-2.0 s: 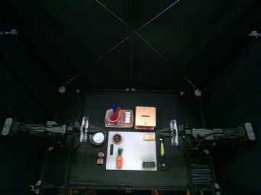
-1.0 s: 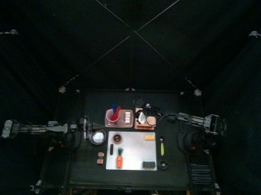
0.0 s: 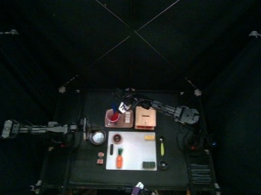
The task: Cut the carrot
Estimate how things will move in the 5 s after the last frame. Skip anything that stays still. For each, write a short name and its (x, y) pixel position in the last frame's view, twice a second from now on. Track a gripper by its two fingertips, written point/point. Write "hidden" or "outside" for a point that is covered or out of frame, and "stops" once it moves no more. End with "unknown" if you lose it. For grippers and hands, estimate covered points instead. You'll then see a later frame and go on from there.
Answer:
red plastic knife: (116, 114) (117, 114) (117, 113) (118, 113) (123, 117) (128, 130) (130, 138) (130, 139) (130, 140) (128, 148) (125, 157)
robot's left gripper: (103, 129)/(103, 129) (103, 129)/(103, 129) (102, 129)/(102, 129) (102, 129)/(102, 129) (103, 129)/(103, 129) (108, 133)/(106, 142) (120, 136)/(118, 146) (122, 138)/(121, 148) (121, 141)/(121, 146) (118, 151)/(118, 154) (114, 161)/(113, 164)
robot's right gripper: (117, 112)/(121, 106) (116, 110)/(119, 107) (118, 110)/(119, 108) (120, 108)/(121, 107) (129, 114)/(129, 112) (138, 131)/(138, 129) (140, 138)/(140, 136) (140, 139)/(140, 137) (140, 140)/(140, 138) (139, 149)/(139, 147) (133, 158)/(133, 156)

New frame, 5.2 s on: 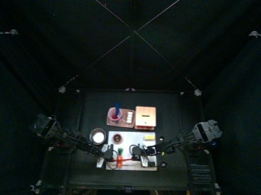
red plastic knife: (124, 160) (123, 160) (123, 160) (122, 159) (122, 159) (122, 159) (122, 158) (123, 157) (126, 154) (132, 152) (144, 150)
robot's left gripper: (114, 162)/(113, 165) (114, 162)/(112, 165) (114, 160)/(113, 163) (114, 159)/(113, 162) (114, 159)/(113, 162) (114, 159)/(112, 162) (114, 159)/(112, 162) (113, 159)/(112, 162) (116, 154)/(114, 159) (123, 145)/(119, 155) (122, 145)/(118, 155)
robot's right gripper: (132, 159)/(132, 157) (132, 160)/(132, 158) (131, 159)/(131, 157) (131, 158)/(131, 156) (131, 158)/(131, 156) (131, 158)/(131, 156) (131, 158)/(131, 156) (131, 158)/(131, 156) (133, 156)/(133, 154) (141, 152)/(141, 151) (155, 149)/(155, 147)

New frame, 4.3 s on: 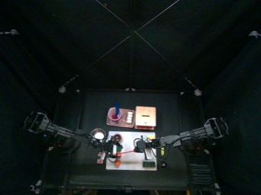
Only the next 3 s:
red plastic knife: (127, 152) (140, 151) (152, 149) (156, 146) (152, 147) stops
robot's left gripper: (122, 146)/(119, 157) (121, 144)/(118, 155) (122, 145)/(119, 155) (123, 145)/(119, 156) (122, 145)/(119, 156) (120, 144)/(117, 154) (115, 141)/(112, 152)
robot's right gripper: (137, 153)/(137, 151) (151, 151)/(151, 149) (162, 148)/(162, 147) (163, 146)/(163, 145) (159, 149)/(162, 144) (157, 149)/(160, 143) (150, 149)/(151, 141)

